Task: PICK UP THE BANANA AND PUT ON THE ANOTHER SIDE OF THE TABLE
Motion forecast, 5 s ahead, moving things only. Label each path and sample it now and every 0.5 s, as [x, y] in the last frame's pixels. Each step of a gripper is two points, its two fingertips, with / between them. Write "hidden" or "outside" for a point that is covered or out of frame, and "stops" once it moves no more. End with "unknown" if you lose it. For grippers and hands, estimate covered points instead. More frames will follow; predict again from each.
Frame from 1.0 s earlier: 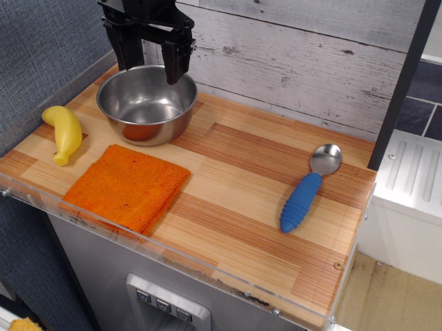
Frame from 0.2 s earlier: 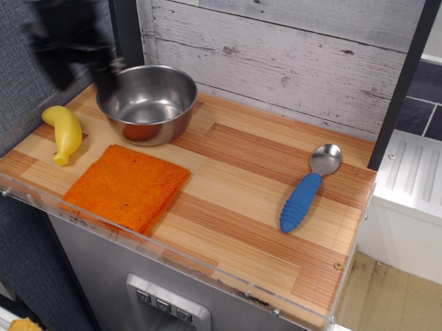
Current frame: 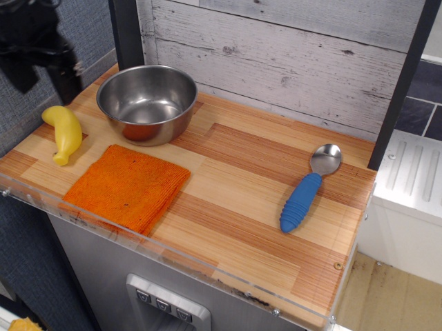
yellow toy banana: [65, 133] [65, 133] [64, 134] [70, 136] [41, 78] [170, 97] [251, 132] [243, 159] [238, 154] stops
black robot gripper: [24, 91]/[68, 103] [34, 116]/[75, 129] [47, 132]/[87, 146] [61, 138]/[93, 149] [36, 81]/[71, 91] [162, 98]/[195, 111] [238, 135]/[272, 148] [231, 160]/[265, 171] [220, 158]/[258, 168] [207, 103]/[254, 121] [184, 95]/[229, 114]

